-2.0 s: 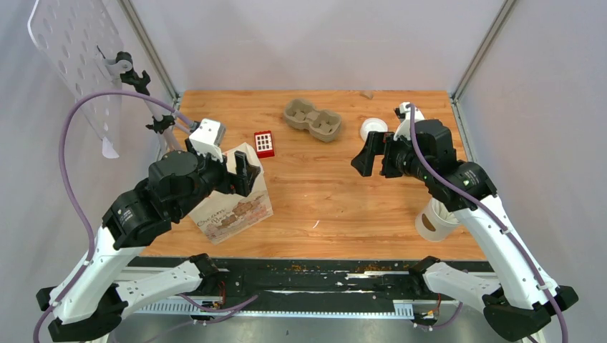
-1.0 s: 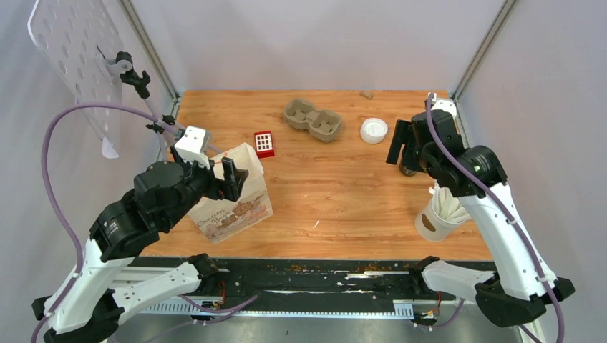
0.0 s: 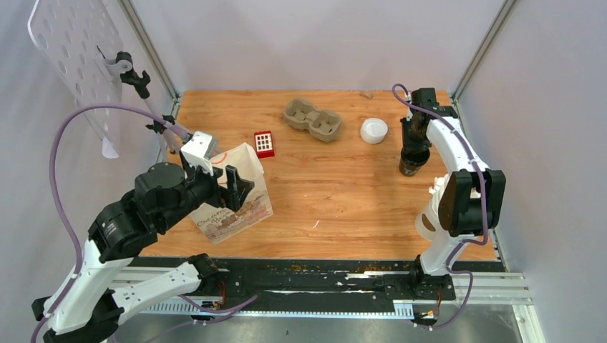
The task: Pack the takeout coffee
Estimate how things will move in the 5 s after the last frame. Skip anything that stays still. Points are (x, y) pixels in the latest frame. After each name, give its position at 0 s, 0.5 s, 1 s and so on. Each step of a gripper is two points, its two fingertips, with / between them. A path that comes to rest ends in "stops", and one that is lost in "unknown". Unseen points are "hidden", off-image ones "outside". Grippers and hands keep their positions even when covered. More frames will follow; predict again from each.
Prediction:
dark translucent coffee cup: (414, 159) (414, 159) (414, 159) (414, 159) (414, 159) (414, 159) (416, 159) (421, 161) (420, 158) (425, 148) (421, 134)
robot's right gripper: (406, 152)/(410, 151) (405, 145)/(408, 145) (403, 146)/(407, 145) (403, 147)/(406, 147) (403, 148)/(406, 148) (403, 150)/(404, 150) (406, 150)/(406, 150) (411, 151)/(411, 151) (415, 147)/(415, 147) (421, 135)/(421, 135) (416, 123)/(416, 123)

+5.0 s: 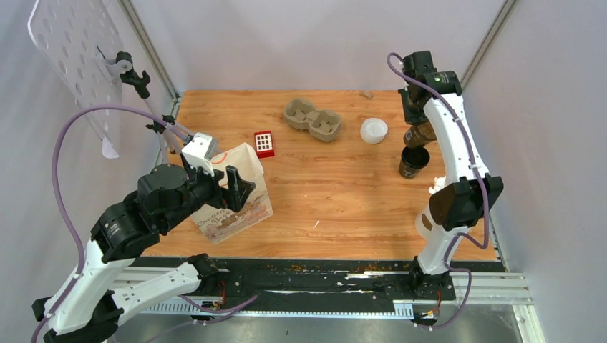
dark translucent coffee cup: (421, 134) (368, 150) (340, 199) (331, 214) stops
robot's left gripper: (226, 173)/(256, 183) (218, 171)/(248, 180) (209, 168)/(240, 175) (205, 168)/(236, 175) (204, 170)/(235, 177) (205, 159)/(238, 170) (252, 170)/(279, 188) stops
robot's right gripper: (417, 123)/(417, 123) (364, 144)/(364, 144) (333, 198)/(333, 198) (329, 217)/(329, 217) (325, 216)/(328, 210) (344, 164)/(349, 162) (364, 137)/(369, 136) (366, 128)/(369, 127) stops

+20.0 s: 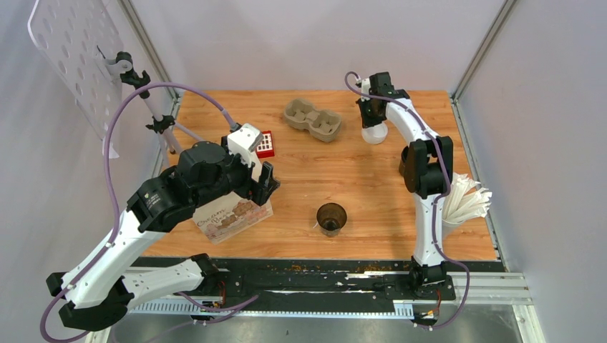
white cup lid: (375, 130) (375, 130) (375, 130) (374, 130) (373, 131) (373, 130) (374, 130) (377, 129) (368, 134) (338, 153) (332, 158)
robot's left gripper: (253, 165)/(279, 182) (253, 165)/(279, 183) (253, 166)/(279, 184) (253, 166)/(279, 184) (254, 166)/(280, 184) (254, 166)/(279, 184) (254, 168)/(280, 185) (254, 167)/(280, 185) (269, 151)/(292, 175) (304, 149)/(318, 182) (315, 143)/(327, 179)
robot's right gripper: (365, 125)/(365, 125) (364, 124)/(367, 124) (365, 124)/(367, 124) (364, 128)/(366, 128) (364, 128)/(364, 128) (364, 127)/(364, 127) (366, 127)/(366, 127) (371, 121)/(371, 121) (361, 121)/(361, 121) (338, 149)/(338, 149) (336, 153)/(336, 153)

